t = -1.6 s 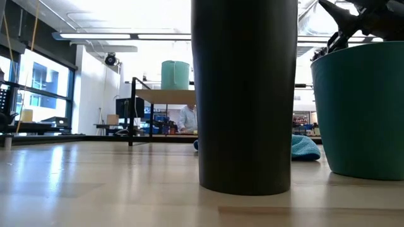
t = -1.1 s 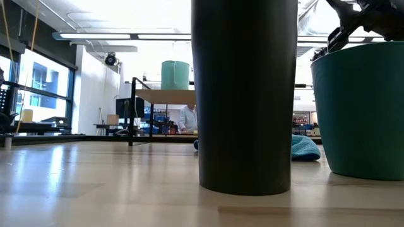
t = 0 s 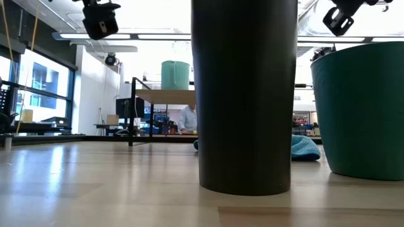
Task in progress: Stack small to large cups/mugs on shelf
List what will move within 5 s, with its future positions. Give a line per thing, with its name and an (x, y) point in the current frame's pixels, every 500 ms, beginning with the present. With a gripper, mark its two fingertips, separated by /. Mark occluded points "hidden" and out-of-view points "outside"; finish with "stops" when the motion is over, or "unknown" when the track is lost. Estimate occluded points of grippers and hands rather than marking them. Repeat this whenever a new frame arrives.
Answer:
dark green cup: (379, 111) (379, 111) (379, 111) (379, 111) (379, 111) (379, 111) (379, 111) (382, 105) (366, 72) (324, 34) (285, 26)
robot's left gripper: (118, 5)/outside (109, 22)/outside (93, 47)/(87, 14) (100, 34)/(89, 1) (97, 20)/outside (88, 11)/outside (87, 15)/outside stops
robot's right gripper: outside/(317, 6) (352, 11)/(345, 23) (368, 35)/(364, 48) (355, 48)/(353, 61) (353, 66)/(353, 78) (347, 76)/(348, 86) (348, 87)/(349, 96) (351, 101)/(351, 106) (353, 95)/(353, 96) (313, 47)/(313, 47) (285, 36)/(285, 36)

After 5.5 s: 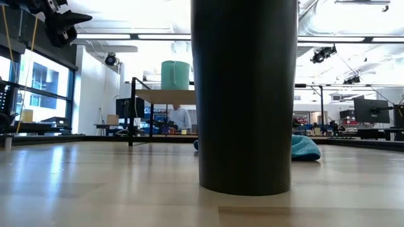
robot's right gripper: (266, 29)/(266, 29) (237, 28)/(237, 28) (232, 50)/(232, 50) (223, 50)/(223, 50) (218, 61)/(218, 61) (220, 63)/(220, 63) (222, 65)/(222, 65) (221, 70)/(221, 70) stops

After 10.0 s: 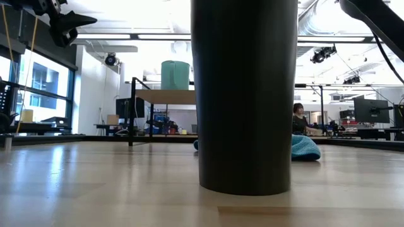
robot's right gripper: (217, 65)/(222, 70) (222, 58)/(226, 63) (228, 50)/(232, 55) (239, 36)/(242, 41) (255, 18)/(257, 23) outside outside outside outside outside outside

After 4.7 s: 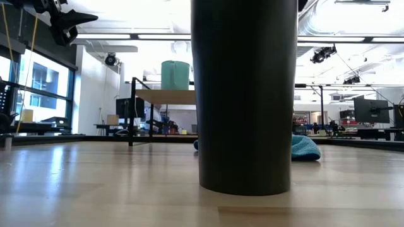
tall black tumbler: (244, 83) (244, 83) (244, 83) (244, 83) (244, 83) (246, 83) (248, 71) (245, 37) (241, 13) (245, 10) (255, 11)
robot's left gripper: (98, 18)/outside (97, 17)/outside (97, 17)/outside (95, 16)/outside (91, 15)/outside (90, 13)/outside (90, 13)/outside (91, 13)/outside (91, 12)/outside (93, 9)/outside (99, 3)/outside
robot's right gripper: outside outside outside outside/(237, 17) (237, 22)/(240, 51) (233, 50)/(240, 74) (239, 64)/(239, 66) (243, 35)/(243, 35) (252, 13)/(252, 13) (256, 3)/(256, 3) (266, 3)/(266, 3)

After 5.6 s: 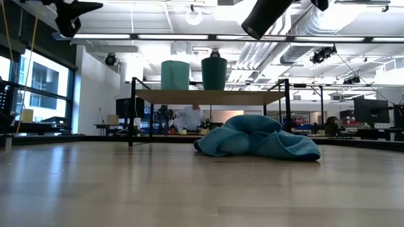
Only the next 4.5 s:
tall black tumbler: (267, 12) (267, 20) (267, 29) (266, 37) (261, 47) (255, 57) (252, 63) (253, 66) stops
robot's right gripper: (280, 9)/(280, 9) (289, 18)/(289, 18) (282, 32)/(282, 32) (273, 33)/(273, 33) (262, 45)/(262, 45) (257, 53)/(257, 53) (254, 59)/(254, 59) (257, 62)/(257, 62) stops

